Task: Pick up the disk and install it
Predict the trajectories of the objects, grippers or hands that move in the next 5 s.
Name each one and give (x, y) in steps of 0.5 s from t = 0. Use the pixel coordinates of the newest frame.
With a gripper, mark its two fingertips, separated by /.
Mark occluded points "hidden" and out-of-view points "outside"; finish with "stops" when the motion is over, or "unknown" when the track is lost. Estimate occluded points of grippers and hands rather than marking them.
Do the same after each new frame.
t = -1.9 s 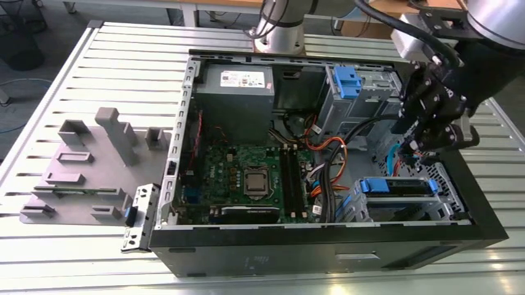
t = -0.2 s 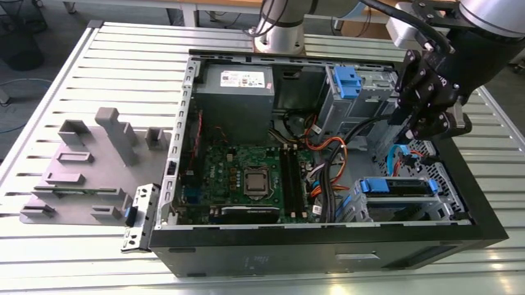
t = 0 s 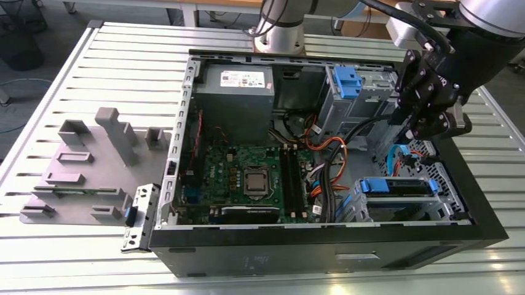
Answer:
black robot gripper: (391, 123)/(400, 143) (391, 123)/(400, 144) (392, 125)/(401, 145) (392, 126)/(402, 147) (394, 131)/(403, 152) (395, 135)/(405, 157) (397, 140)/(407, 163) (398, 142)/(408, 165) stops

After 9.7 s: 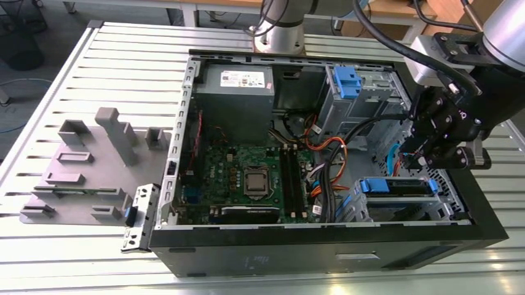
black robot gripper: (402, 151)/(408, 166) (402, 154)/(406, 164) (402, 156)/(405, 162) (402, 156)/(405, 162) (402, 156)/(405, 162) (402, 157)/(405, 164) (402, 160)/(405, 167) (402, 162)/(406, 169) stops

